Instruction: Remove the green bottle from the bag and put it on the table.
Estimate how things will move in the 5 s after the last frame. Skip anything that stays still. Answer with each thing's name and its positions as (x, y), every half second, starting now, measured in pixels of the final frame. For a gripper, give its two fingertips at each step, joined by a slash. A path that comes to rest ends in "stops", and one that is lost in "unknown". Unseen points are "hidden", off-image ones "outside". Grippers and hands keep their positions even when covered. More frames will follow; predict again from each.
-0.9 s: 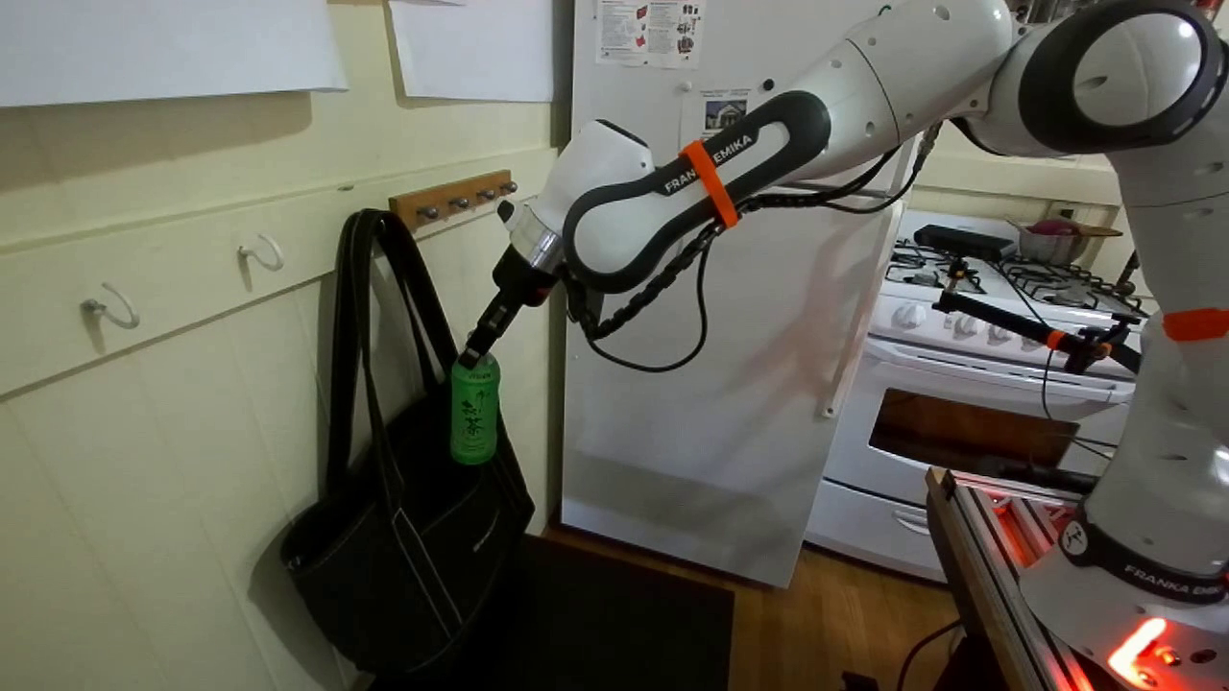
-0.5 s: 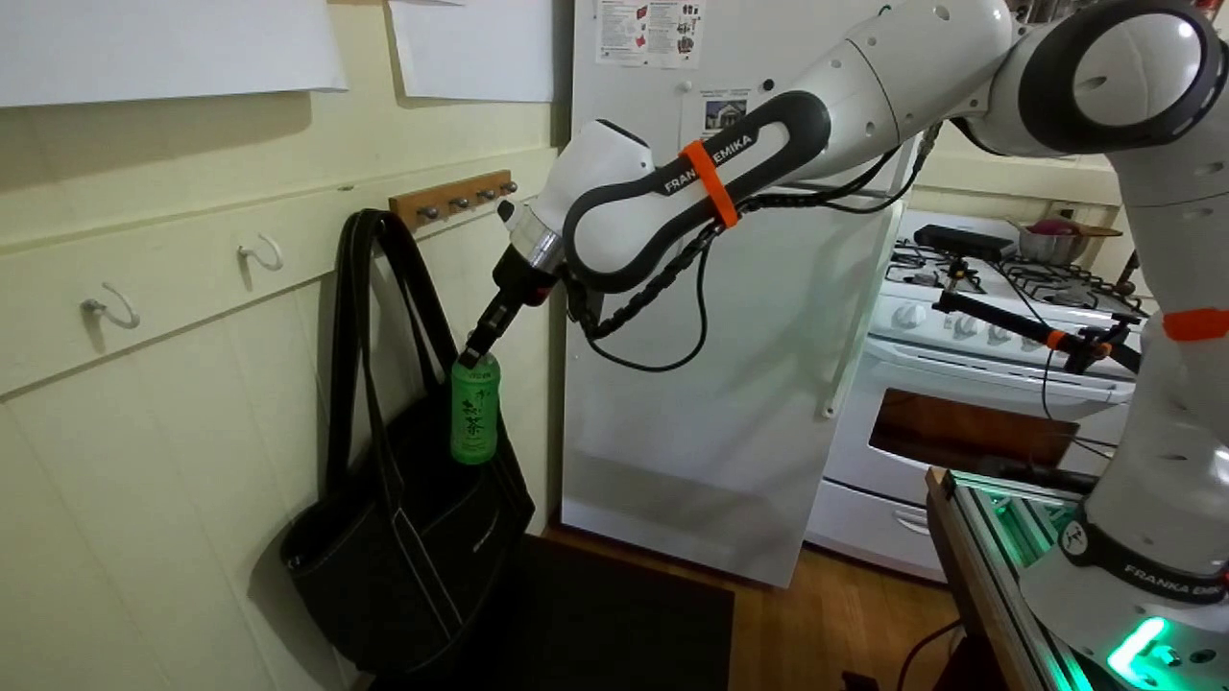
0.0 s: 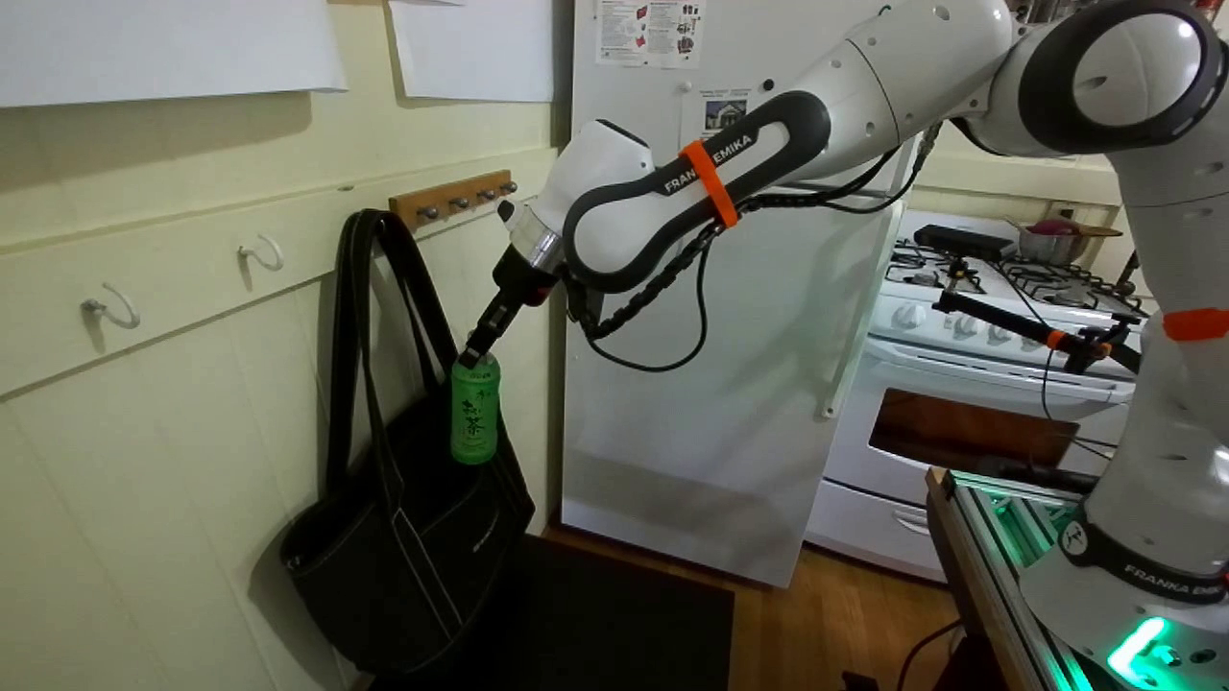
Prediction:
green bottle: (474, 407) (474, 407) (471, 417) (474, 426) (482, 464) (511, 495) (533, 516) (539, 522) (544, 534) (552, 567) (561, 606)
gripper: (476, 351)/(467, 364) (476, 351)/(467, 364) (470, 362)/(463, 377) (473, 364)/(466, 379) (481, 404)/(472, 421) (513, 433)/(503, 451) (533, 457)/(523, 475) (540, 465)/(530, 483) (544, 472)/(534, 491) (551, 505)/(542, 524) (562, 554)/(554, 575)

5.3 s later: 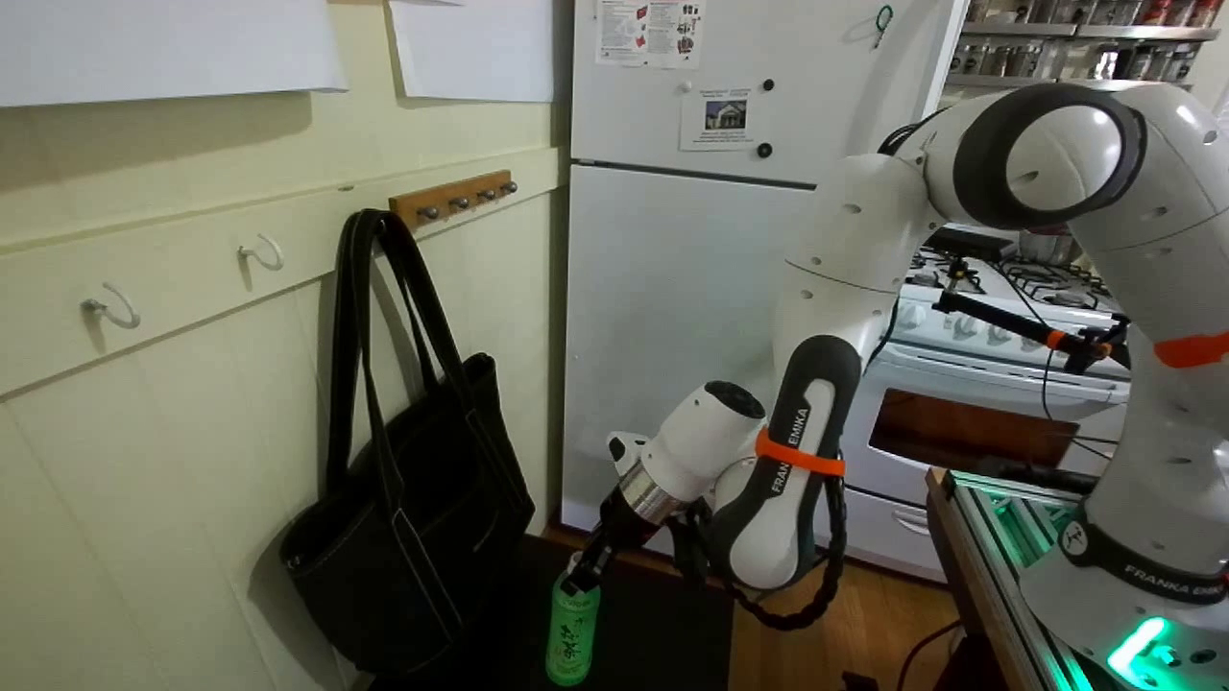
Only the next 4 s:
green bottle: (572, 626) (592, 622) (597, 626) (599, 628) (599, 632) (601, 637) (609, 643) stops
gripper: (576, 568)/(567, 589) (594, 568)/(584, 588) (599, 572)/(590, 592) (600, 577)/(591, 596) (600, 582)/(591, 601) (599, 583)/(589, 605) (603, 565)/(583, 607) (594, 555)/(572, 597) (583, 547)/(560, 590)

